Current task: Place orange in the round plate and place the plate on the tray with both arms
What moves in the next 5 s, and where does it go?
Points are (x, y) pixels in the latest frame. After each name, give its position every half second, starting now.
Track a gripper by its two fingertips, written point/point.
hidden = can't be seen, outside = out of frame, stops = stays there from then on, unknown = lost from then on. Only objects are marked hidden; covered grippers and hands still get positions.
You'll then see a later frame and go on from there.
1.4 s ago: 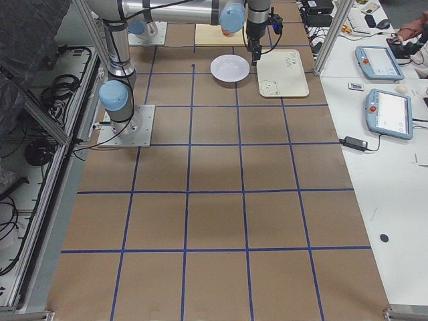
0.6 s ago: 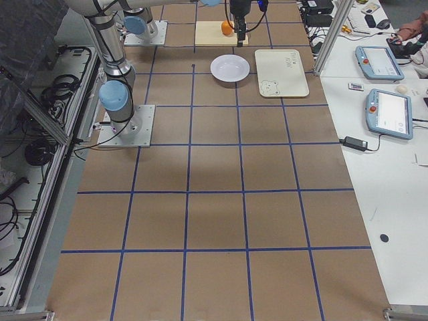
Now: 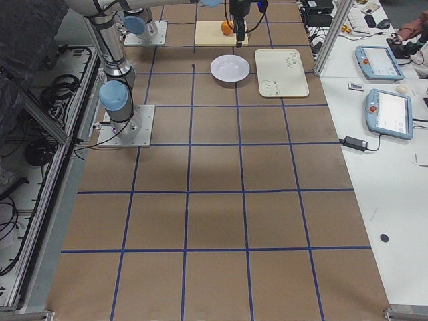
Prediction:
orange: (227, 28) (227, 28) (227, 28) (227, 28) (227, 28) (227, 28) (227, 28) (229, 36) (230, 43) (231, 50) (230, 61)
robot's left gripper: outside outside outside outside (226, 3)/(228, 12) (227, 18)/(227, 27) (227, 22)/(227, 30) (229, 23)/(229, 29) (232, 33)/(232, 38) (229, 46)/(231, 51) (228, 59)/(231, 63)

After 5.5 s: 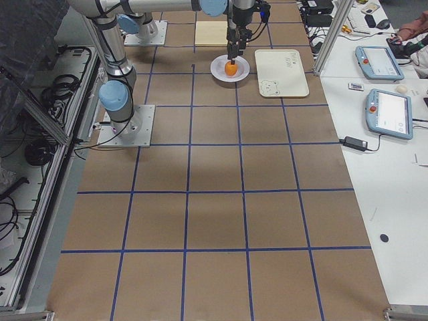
robot's left gripper: (230, 60)/(233, 64) (234, 38)/(238, 44) (227, 4)/(229, 13) outside/(221, 7) outside/(225, 1) stops
robot's right gripper: (238, 41)/(240, 55) (238, 41)/(240, 56) (240, 52)/(239, 69) (236, 63)/(236, 81) (230, 66)/(231, 83) (226, 68)/(228, 84) (224, 71)/(226, 86) (223, 68)/(224, 83) (221, 67)/(222, 81) (219, 69)/(219, 78) (220, 72)/(220, 74)

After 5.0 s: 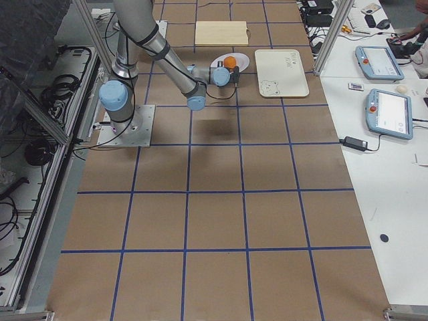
orange: (229, 63) (232, 60) (234, 58) (247, 53) (264, 49) (278, 46) (276, 52) (275, 57) (275, 59) (274, 63) (271, 66)
white round plate: (230, 64) (232, 63) (234, 62) (248, 58) (266, 54) (282, 52) (282, 57) (281, 62) (279, 66) stops
robot's right gripper: (220, 72)/(220, 75) (222, 68)/(221, 69) (222, 64)/(222, 66) (231, 54)/(231, 56) (254, 51)/(253, 53) (272, 55)/(271, 56) (272, 62)/(272, 63) (270, 66)/(270, 68) (268, 69)/(268, 70) (271, 69)/(269, 76) (281, 72)/(277, 89)

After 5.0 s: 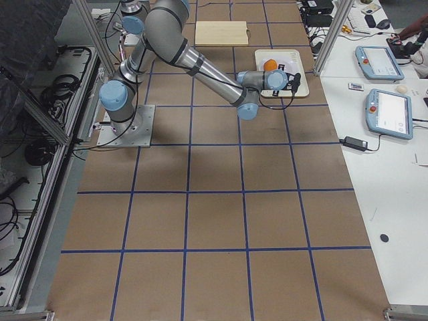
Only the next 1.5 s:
robot's right gripper: (281, 72)/(277, 89) (266, 57)/(263, 74) (242, 39)/(241, 53) (236, 38)/(235, 51)

